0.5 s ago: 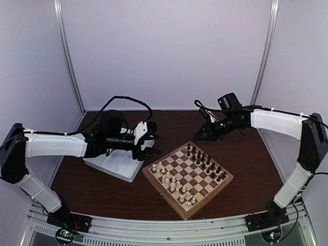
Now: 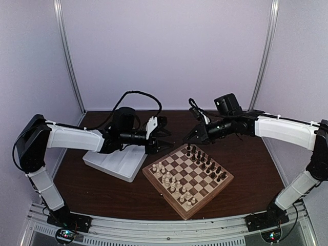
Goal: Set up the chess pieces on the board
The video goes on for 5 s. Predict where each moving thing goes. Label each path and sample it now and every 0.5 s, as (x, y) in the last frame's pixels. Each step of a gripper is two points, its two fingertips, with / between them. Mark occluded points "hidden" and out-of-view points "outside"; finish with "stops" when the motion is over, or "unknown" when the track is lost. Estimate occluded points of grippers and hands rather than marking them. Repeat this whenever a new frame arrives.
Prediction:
dark chess pawn: (183, 141) (180, 142) (177, 143) (175, 144) (176, 145) (175, 146) (180, 142) (182, 144) (183, 146) (184, 150) (184, 150)
robot's left gripper: (172, 135)/(174, 146) (176, 138)/(177, 148) (176, 142)/(176, 149) (176, 145)/(176, 148) (177, 146)/(177, 149) (176, 150)/(176, 152) (168, 139)/(170, 160) (143, 127)/(154, 146) (128, 124)/(144, 138) stops
robot's right gripper: (184, 141)/(185, 141) (176, 142)/(177, 143) (175, 142)/(176, 142) (175, 142)/(177, 143) (175, 143)/(179, 144) (176, 147)/(178, 147) (180, 141)/(182, 141) (182, 143)/(184, 142) (184, 147)/(185, 146) stops

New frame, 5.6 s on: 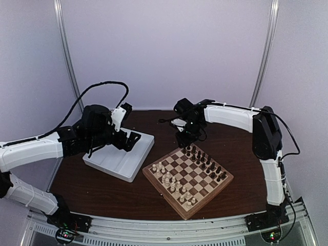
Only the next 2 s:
robot's left gripper: (122, 125)/(140, 136) (91, 127)/(111, 133) (71, 141)/(90, 144) (69, 139)/(88, 141) (76, 143)/(93, 146)
robot's right gripper: (181, 146)/(186, 143) (205, 123)/(223, 115) (245, 132)/(265, 130) (242, 138)/(260, 136) (243, 135)/(260, 134)

